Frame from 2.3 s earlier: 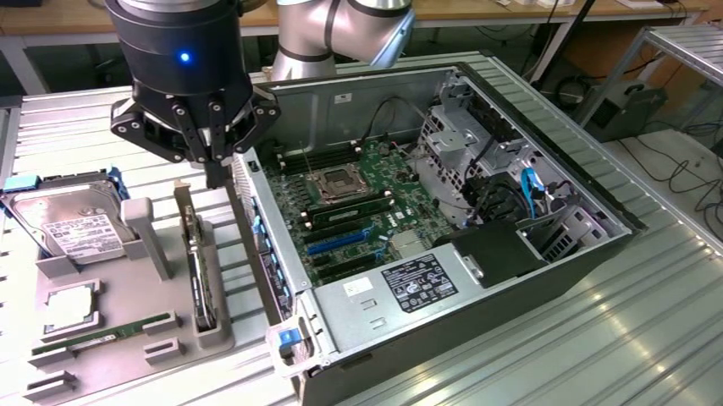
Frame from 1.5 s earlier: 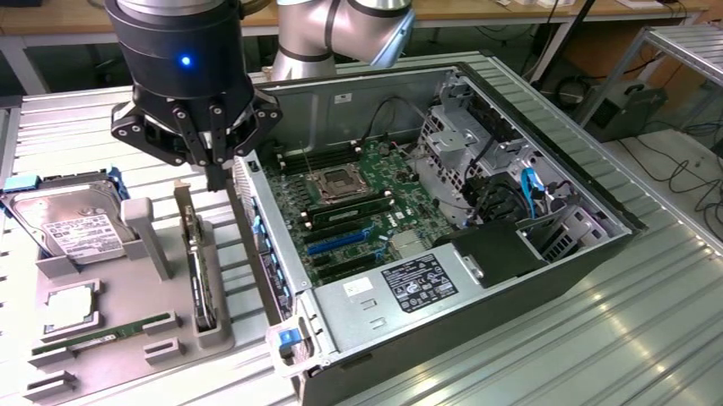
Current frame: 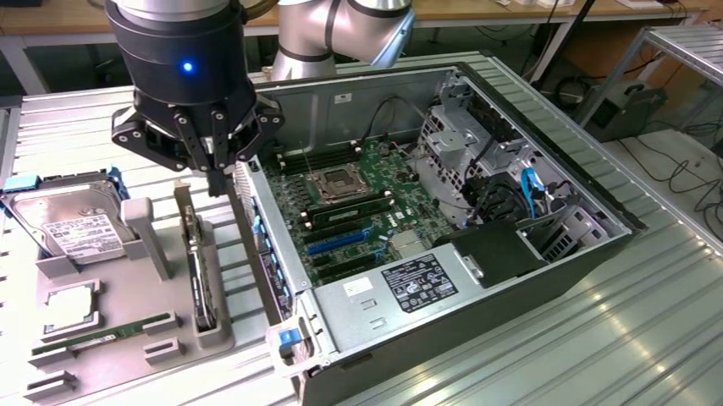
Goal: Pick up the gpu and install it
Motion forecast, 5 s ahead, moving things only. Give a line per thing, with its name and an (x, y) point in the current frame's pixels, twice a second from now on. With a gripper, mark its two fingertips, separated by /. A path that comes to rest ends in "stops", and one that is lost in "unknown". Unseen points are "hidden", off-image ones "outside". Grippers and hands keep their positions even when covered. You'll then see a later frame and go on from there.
gripper: (221, 188)/(220, 189) (221, 190)/(220, 190) (222, 192)/(221, 192) (222, 194)/(221, 194) (223, 195)/(222, 195) (223, 197)/(222, 197) (223, 198)/(223, 198) (224, 200)/(223, 200) stops

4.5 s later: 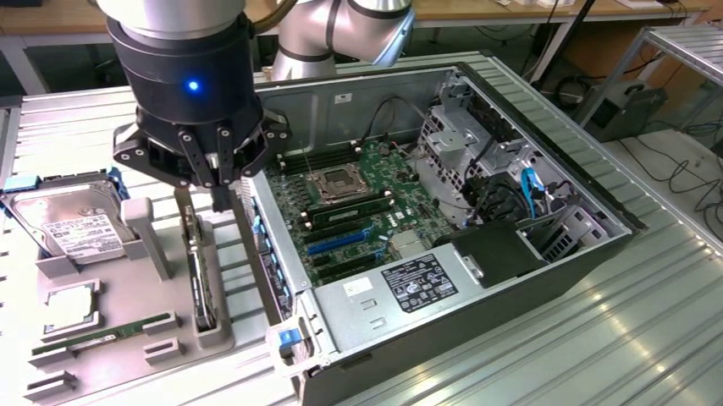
gripper: (225, 203)/(224, 204) (226, 205)/(225, 205) (226, 208)/(226, 208) (227, 210)/(226, 210) (228, 213)/(227, 213) (229, 215)/(228, 216) (229, 218)/(229, 218) (231, 223)/(230, 223) stops

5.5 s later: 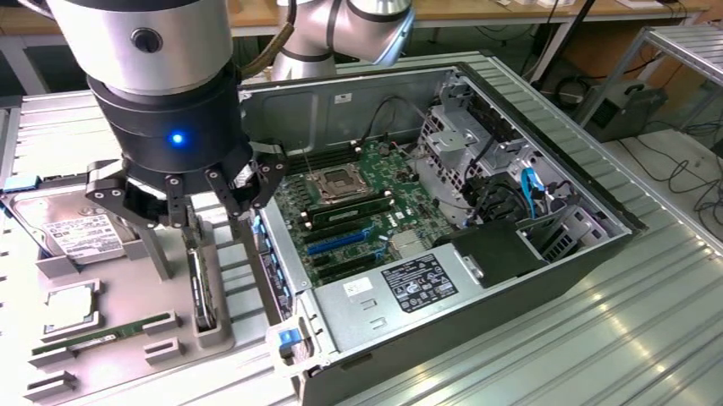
gripper: (238, 230)/(199, 238) (234, 245)/(197, 253) (236, 255)/(200, 263) (236, 256)/(201, 265) (237, 258)/(201, 266) (237, 259)/(202, 268) (237, 261)/(202, 269) stops

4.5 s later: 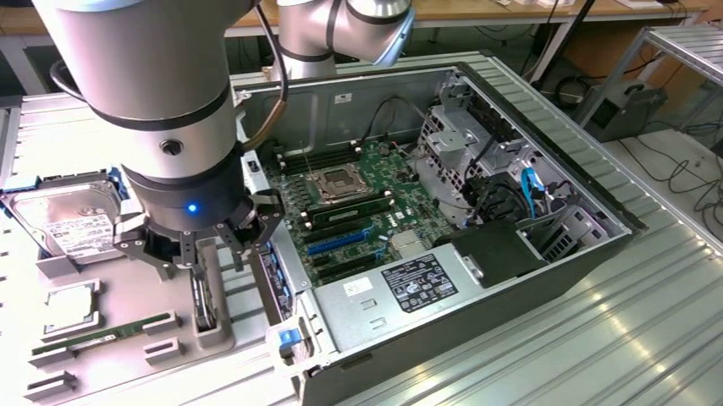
gripper: (238, 265)/(203, 273) (238, 266)/(204, 274) (238, 267)/(204, 275) (239, 268)/(205, 277) (239, 270)/(205, 278) (238, 271)/(205, 279) (234, 271)/(200, 279) (231, 270)/(198, 278) (227, 268)/(194, 276) (225, 266)/(192, 273) (221, 264)/(189, 271)

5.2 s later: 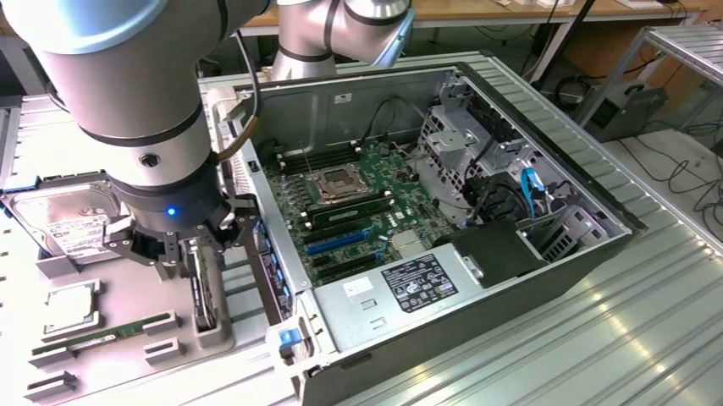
gripper: (220, 263)/(188, 270) (217, 261)/(185, 268) (215, 258)/(183, 265) (213, 256)/(182, 263) (212, 256)/(181, 263) (210, 255)/(179, 262) (209, 257)/(180, 264) (210, 259)/(180, 266) (210, 260)/(181, 266) (207, 261)/(185, 266) (203, 262)/(188, 265)

